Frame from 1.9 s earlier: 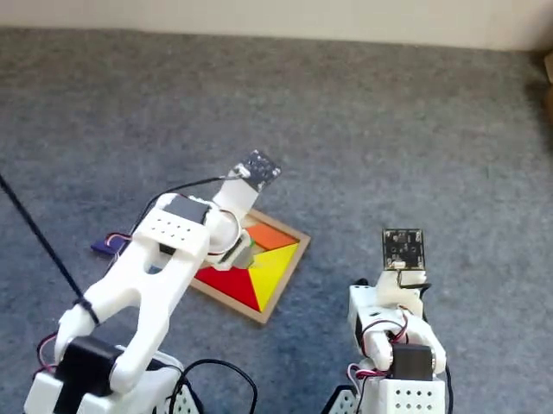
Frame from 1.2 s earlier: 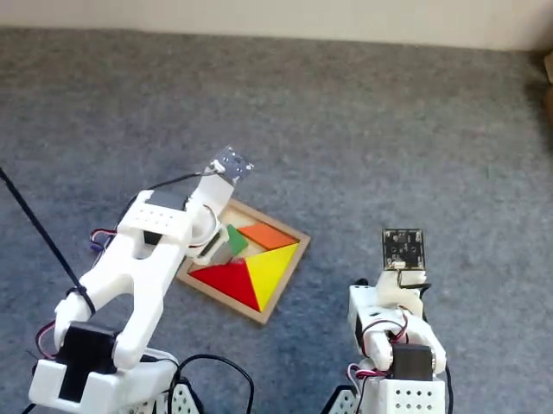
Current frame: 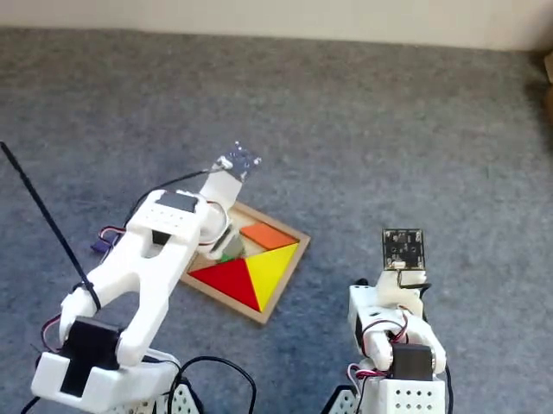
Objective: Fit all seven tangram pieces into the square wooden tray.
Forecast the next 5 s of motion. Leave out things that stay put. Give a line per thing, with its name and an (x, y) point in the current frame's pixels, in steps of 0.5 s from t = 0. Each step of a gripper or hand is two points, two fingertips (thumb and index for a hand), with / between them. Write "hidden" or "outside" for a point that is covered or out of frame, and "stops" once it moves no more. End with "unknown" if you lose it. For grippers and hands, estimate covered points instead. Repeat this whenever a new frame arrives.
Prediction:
small blue triangle: hidden hidden hidden (163, 257) (163, 257) (159, 257) (184, 249) (230, 235) (251, 293) (271, 351) (292, 410)
left gripper: (239, 254)/(213, 235) (215, 260)/(191, 239) (191, 265)/(169, 243) (172, 269)/(152, 247) (171, 264)/(156, 250) (165, 260)/(153, 250) (189, 250)/(177, 244) (237, 233)/(222, 233) (245, 232)/(222, 234) (254, 232)/(223, 235) (263, 231)/(223, 235)

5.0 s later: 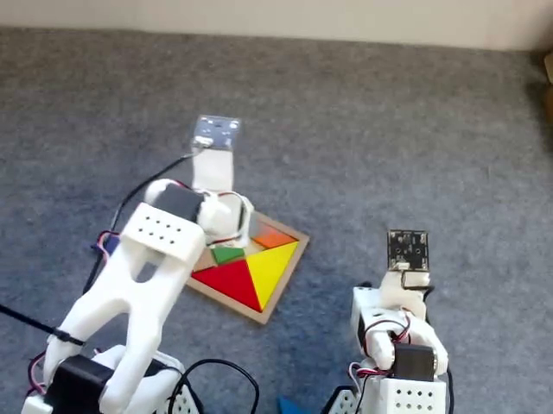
small blue triangle: (292, 410) (290, 409) (283, 406) (269, 361) (255, 330) (247, 326) hidden (322, 310) stops
left gripper: (263, 231)/(223, 235) (206, 231)/(181, 235) (184, 233)/(166, 238) (185, 233)/(168, 238) (185, 233)/(168, 238) (185, 233)/(168, 238) (185, 233)/(168, 238) (181, 229)/(163, 233) (164, 234)/(144, 239) (145, 247)/(128, 250) (146, 261)/(131, 262)
right gripper: (365, 283)/(378, 285) (365, 288)/(378, 290) (365, 291)/(378, 292) (365, 291)/(378, 292) (365, 291)/(378, 292) (365, 291)/(378, 292) (365, 291)/(378, 292) (365, 291)/(378, 292) (365, 291)/(378, 292) (365, 290)/(378, 292) (368, 259)/(383, 264)
human hand: outside (293, 412)/(301, 380) (290, 412)/(299, 377) (273, 386)/(288, 347) (257, 360)/(271, 324) (239, 344)/(241, 318) (261, 337)/(271, 267) outside outside outside outside

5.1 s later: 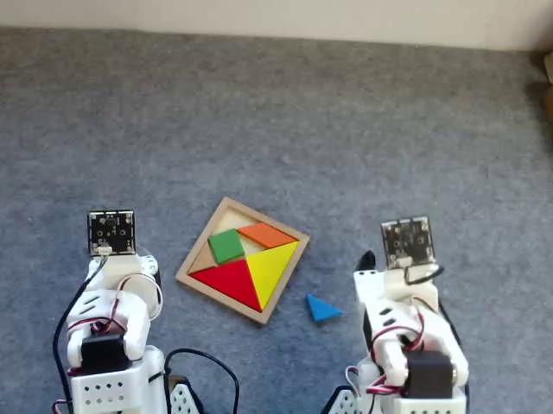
small blue triangle: (322, 310) hidden hidden hidden hidden hidden hidden hidden hidden hidden (251, 245)
right gripper: (369, 252)/(385, 257) (336, 290)/(354, 281) (311, 321)/(330, 301) (313, 321)/(330, 303) (315, 319)/(329, 304) (315, 315)/(329, 301) (315, 299)/(329, 286) (286, 273)/(300, 260) (255, 253)/(268, 239) (247, 251)/(260, 238) (245, 245)/(260, 232)

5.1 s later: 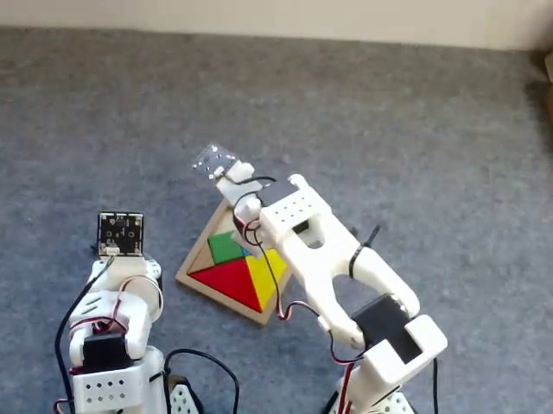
purple triangle: (119, 243) (119, 243) (119, 243) (120, 243) (120, 243) (123, 242) (136, 238) (141, 236) stops
left gripper: (149, 267)/(136, 266) (145, 266)/(130, 263) (124, 268)/(105, 261) (120, 265)/(102, 251) (117, 263)/(99, 241) (119, 258)/(100, 231) (140, 248)/(119, 221) (151, 231)/(124, 209) (149, 235)/(128, 208) (153, 240)/(134, 213) (157, 243)/(138, 219)
right gripper: (245, 243)/(261, 230) (275, 226)/(292, 216) (285, 218)/(303, 210) (286, 219)/(304, 211) (287, 219)/(305, 211) (288, 219)/(306, 211) (288, 219)/(306, 211) (288, 219)/(306, 211) (296, 209)/(314, 202) (300, 205)/(318, 198) (300, 205)/(318, 198)

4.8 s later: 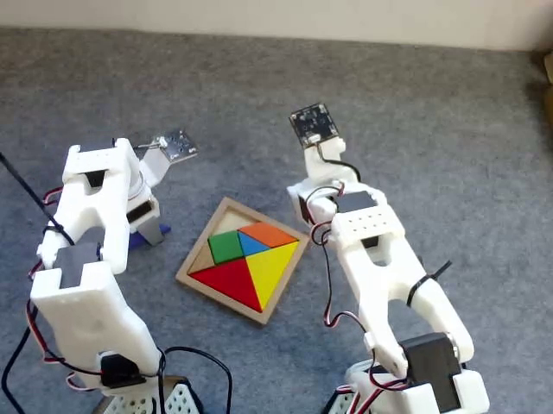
purple triangle: (141, 235) (140, 235) (140, 235) (130, 301) hidden (126, 329) (126, 330) (126, 330) (121, 331) (90, 297) (88, 296)
left gripper: (157, 243)/(138, 218) (157, 243)/(137, 219) (156, 243)/(138, 221) (151, 238)/(141, 223) (151, 224)/(142, 213) (135, 223)/(123, 204) (131, 267)/(112, 240) (141, 335)/(114, 302) (130, 342)/(110, 320) (102, 304)/(81, 286) (97, 309)/(74, 287)

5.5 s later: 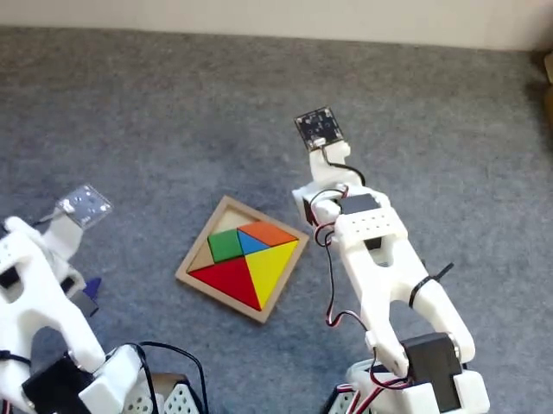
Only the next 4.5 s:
purple triangle: (86, 296) (85, 296) (85, 295) (85, 295) (85, 295) (84, 295) (83, 293) (111, 258) (147, 213) hidden
left gripper: (92, 315)/(67, 288) (94, 317)/(69, 289) (97, 319)/(71, 290) (99, 320)/(73, 291) (99, 320)/(74, 292) (96, 317)/(74, 291) (87, 310)/(72, 288) (116, 270)/(103, 251) (153, 221)/(143, 205) (219, 214)/(210, 200)

